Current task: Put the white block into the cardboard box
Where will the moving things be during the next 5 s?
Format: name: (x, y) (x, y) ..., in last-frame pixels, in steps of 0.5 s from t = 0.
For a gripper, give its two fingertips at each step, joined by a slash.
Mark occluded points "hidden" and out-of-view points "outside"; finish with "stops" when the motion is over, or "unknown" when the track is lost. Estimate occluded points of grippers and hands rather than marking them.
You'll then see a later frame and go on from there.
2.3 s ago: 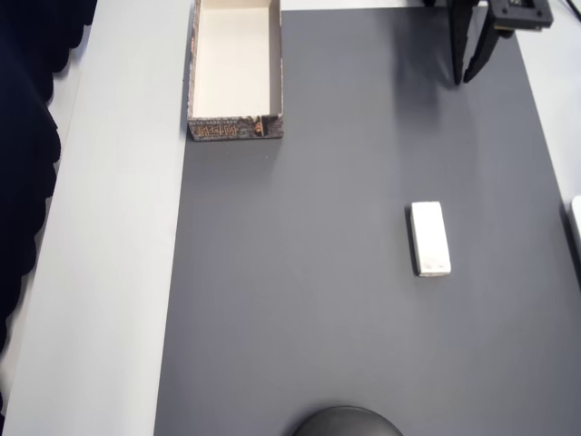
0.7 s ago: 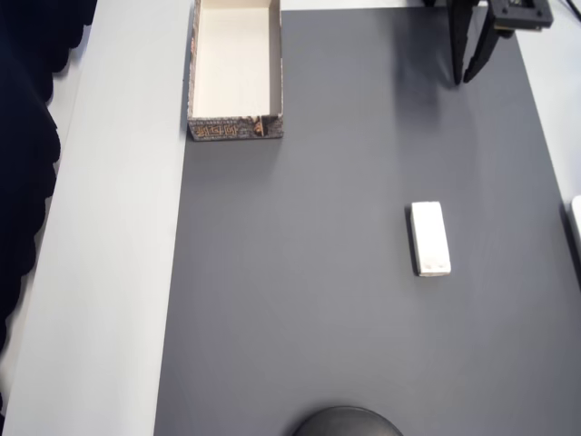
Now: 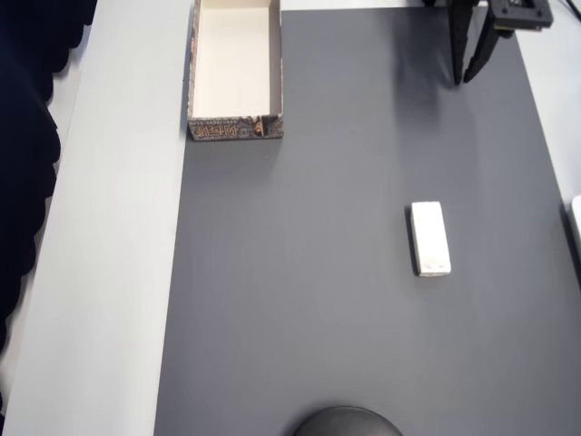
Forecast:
black robot gripper: (458, 84)/(466, 82) (458, 84)/(466, 82) (456, 83)/(465, 82) (454, 83)/(463, 82) (447, 99)/(457, 98) (441, 131)/(451, 130) (435, 169)/(445, 168) (429, 207)/(440, 206) (428, 216)/(439, 214) (430, 217)/(441, 214) (427, 215)/(458, 207)

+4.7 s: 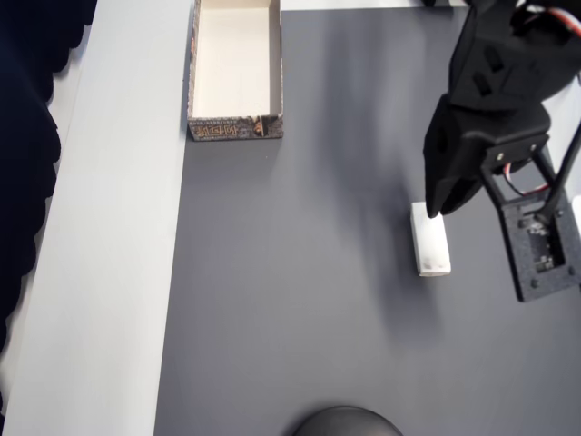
white block: (430, 239) (430, 239) (430, 239) (430, 239) (430, 239) (430, 239) (430, 239) (432, 238) (429, 230) (426, 203) (408, 115)
black robot gripper: (431, 217)/(443, 213) (424, 214)/(468, 203) (411, 223)/(472, 203) (407, 231)/(465, 212) (405, 244)/(464, 225) (405, 249)/(463, 230) (413, 254)/(453, 242) (415, 251)/(450, 240) (414, 239)/(445, 230) (409, 212)/(441, 203) (388, 121)/(422, 116)

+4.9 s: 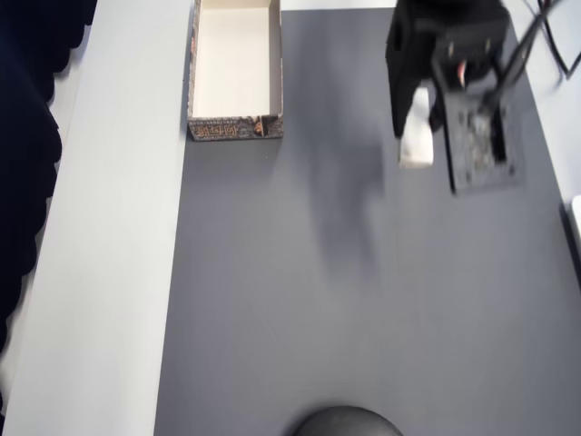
white block: (418, 130) (367, 54) (313, 10) (262, 13) (246, 17) (239, 25) (236, 39) (238, 53) (236, 61) (233, 62) (237, 68)
black robot gripper: (399, 137)/(432, 131) (347, 55)/(381, 58) (293, 8)/(326, 17) (244, 10)/(274, 21) (229, 17)/(260, 25) (222, 27)/(253, 32) (221, 43)/(251, 45) (223, 57)/(252, 58) (222, 65)/(251, 66) (219, 62)/(250, 63) (218, 59)/(261, 59)

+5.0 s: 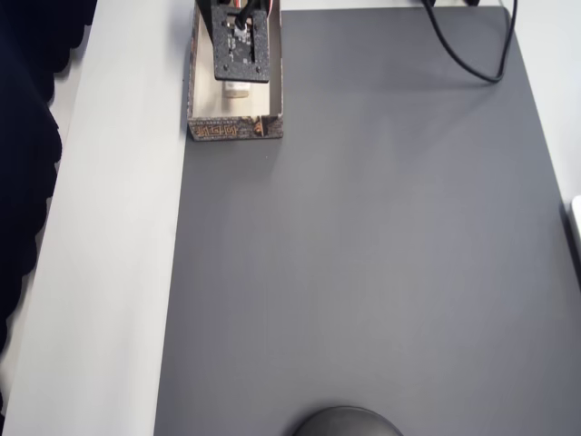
black robot gripper: (218, 59)/(261, 59) (219, 59)/(271, 57) (226, 35)/(271, 40) (232, 11)/(271, 24) (319, 37)/(345, 43) (406, 64)/(418, 63) (479, 73)/(489, 72) (494, 56)/(504, 54) (487, 51)/(497, 49) (477, 57)/(487, 54) (470, 71)/(478, 69)

